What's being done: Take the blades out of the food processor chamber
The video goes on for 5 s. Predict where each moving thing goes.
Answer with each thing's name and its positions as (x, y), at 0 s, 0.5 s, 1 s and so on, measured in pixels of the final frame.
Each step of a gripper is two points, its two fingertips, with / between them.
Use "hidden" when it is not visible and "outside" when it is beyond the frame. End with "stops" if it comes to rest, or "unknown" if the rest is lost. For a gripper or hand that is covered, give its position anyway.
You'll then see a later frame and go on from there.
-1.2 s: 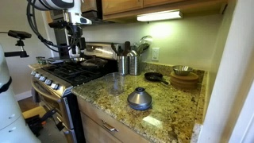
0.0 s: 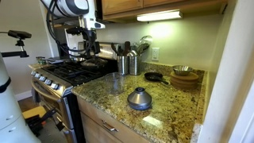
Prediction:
gray food processor blade: (116, 85) (116, 85) (116, 85) (116, 85) (116, 85) (116, 85) (116, 85) (116, 85) (116, 82) (115, 77) (113, 70)
black robot gripper: (90, 60)/(96, 58) (102, 65)/(108, 62) (105, 67)/(111, 64) (110, 70)/(115, 66) (113, 76)/(118, 72) (114, 79)/(119, 76) (116, 80)/(118, 78) (116, 80)/(118, 79) (116, 77)/(117, 76) (115, 72)/(117, 71) (112, 65)/(114, 64)

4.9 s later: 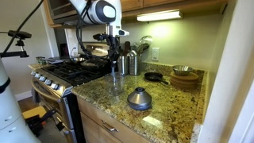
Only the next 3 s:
gray food processor blade: (113, 71) (109, 64) (102, 64) (104, 73) (105, 81) stops
black robot gripper: (112, 66)/(114, 65) (108, 58)/(110, 57) (100, 59)/(102, 58) (102, 68)/(104, 67) (104, 77)/(106, 75) (103, 77)/(107, 75) (102, 75)/(108, 72)

